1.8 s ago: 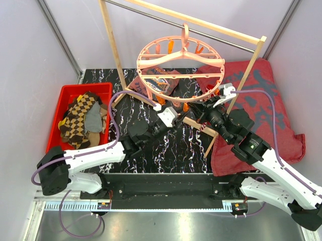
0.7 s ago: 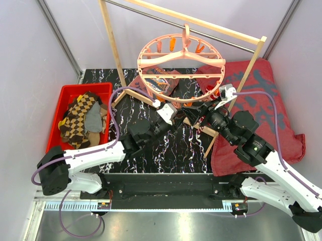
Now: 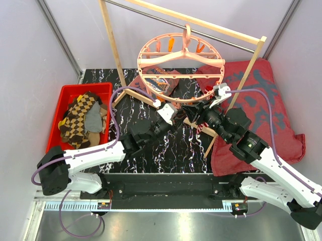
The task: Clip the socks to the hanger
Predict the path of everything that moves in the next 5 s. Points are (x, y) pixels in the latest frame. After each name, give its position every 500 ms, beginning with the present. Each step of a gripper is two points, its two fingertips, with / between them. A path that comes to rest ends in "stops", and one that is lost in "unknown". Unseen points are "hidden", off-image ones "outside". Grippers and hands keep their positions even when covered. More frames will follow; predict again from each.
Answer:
brown argyle sock: (82, 110) (82, 110) (82, 110) (82, 110) (82, 110) (82, 110) (82, 110) (80, 107) (90, 101) (127, 110) (163, 128)
robot's left gripper: (187, 111)/(189, 113) (182, 109)/(191, 118) (149, 113)/(165, 123) (101, 119)/(119, 118) (86, 103)/(96, 100) (86, 102)/(91, 101) (89, 102)/(89, 102) (78, 93)/(78, 93) (86, 88)/(86, 88) (122, 100)/(122, 100) (163, 122)/(163, 122)

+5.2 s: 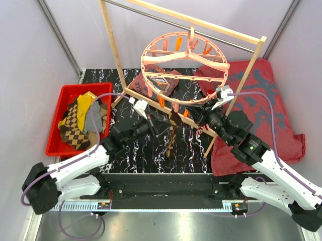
pink round clip hanger: (185, 68) (185, 67) (185, 67) (185, 66) (185, 68) (186, 68) (185, 67) (185, 65) (182, 64) (179, 63) (178, 63)
brown argyle sock: (173, 132) (179, 130) (179, 129) (183, 128) (190, 128) (194, 128) (194, 127) (194, 126) (193, 125) (193, 123) (195, 122)
red and white striped sock: (205, 112) (206, 111) (205, 111) (206, 111) (209, 111) (210, 108) (208, 107) (206, 106) (205, 104) (205, 99) (207, 95)
robot's left gripper: (171, 124)/(171, 124) (178, 122)/(178, 122) (180, 119)/(180, 119) (181, 118)/(181, 118) (176, 114)/(184, 120) (175, 109)/(184, 119) (175, 108)/(184, 119) (175, 108)/(184, 119) (175, 109)/(184, 120) (177, 111)/(186, 123) (179, 112)/(188, 125)
robot's right gripper: (188, 105)/(189, 105) (187, 105)/(188, 105) (186, 105)/(187, 105) (181, 107)/(191, 104) (184, 105)/(194, 102) (190, 106)/(204, 102) (189, 106)/(201, 100) (179, 110)/(188, 106) (180, 103)/(191, 100) (183, 100)/(192, 98) (189, 100)/(192, 99)

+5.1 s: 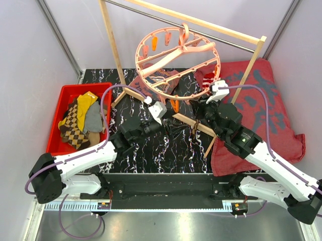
pink round clip hanger: (178, 63) (178, 65) (178, 67) (177, 68) (178, 69) (178, 70) (178, 70) (177, 71) (176, 72) (177, 71) (180, 68)
brown argyle sock: (195, 122) (199, 121) (200, 122) (202, 121) (201, 121) (201, 122) (203, 122) (203, 122) (201, 122) (203, 123) (200, 123)
robot's left gripper: (179, 112)/(188, 125) (183, 118)/(192, 132) (187, 113)/(196, 127) (183, 103)/(194, 114) (187, 100)/(192, 106) (189, 100)/(191, 102) (189, 102)/(192, 104) (190, 103)/(192, 105) (190, 103)/(193, 105) (176, 108)/(186, 118) (137, 115)/(153, 120)
robot's right gripper: (190, 99)/(192, 99) (194, 99)/(194, 99) (194, 99)/(195, 99) (195, 99)/(196, 99) (195, 100)/(195, 100) (194, 100)/(197, 100) (189, 104)/(199, 101) (188, 102)/(196, 99) (192, 100)/(194, 99) (192, 102)/(193, 101) (190, 104)/(192, 104)

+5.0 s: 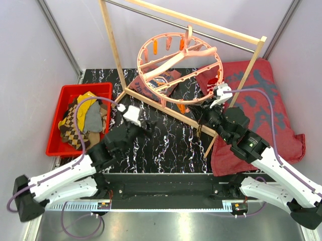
brown argyle sock: (73, 128) (73, 128) (73, 128) (73, 128) (75, 126) (78, 120) (81, 119) stops
yellow sock: (84, 108) (84, 108) (84, 108) (84, 108) (83, 105) (84, 99) (89, 104) (94, 109) (93, 108) stops
robot's left gripper: (141, 114)/(156, 120) (90, 117)/(104, 112) (74, 106)/(81, 102) (73, 107)/(77, 105) (74, 103)/(74, 103) (68, 85)/(68, 85) (88, 106)/(91, 104) (86, 104)/(91, 102) (84, 105)/(85, 104) (80, 100)/(81, 99) (79, 99)/(82, 98)

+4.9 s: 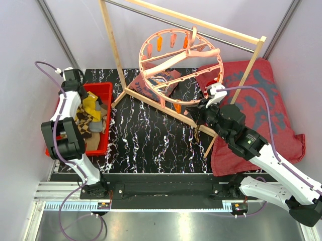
brown argyle sock: (81, 118) (79, 116) (79, 105) (99, 92) (149, 122) (170, 142) (172, 138) (174, 137) (176, 136) stops
yellow sock: (91, 106) (90, 107) (87, 107) (85, 108) stops
robot's left gripper: (79, 98)/(82, 97) (79, 100)/(79, 100) (60, 76)/(60, 76) (91, 68)/(91, 68) (151, 108)/(151, 108) (176, 122)/(176, 122) (180, 117)/(180, 117) (182, 116)/(182, 116) (183, 116)/(183, 116) (183, 115)/(183, 115) (188, 116)/(188, 116)

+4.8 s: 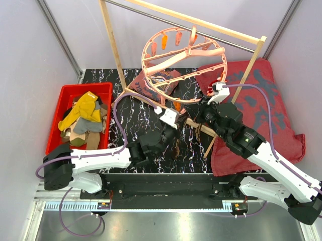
red and white striped sock: (212, 94) (213, 92) (214, 89) (215, 87) (214, 86) stops
robot's left gripper: (186, 116)/(186, 116) (186, 115)/(186, 115) (181, 116)/(181, 116) (179, 117)/(179, 117) (183, 119)/(183, 119) (183, 118)/(183, 118) (184, 119)/(184, 119) (185, 118)/(185, 118) stops
robot's right gripper: (186, 105)/(188, 105) (188, 105)/(190, 105) (191, 105)/(193, 105) (195, 104)/(196, 104) stops

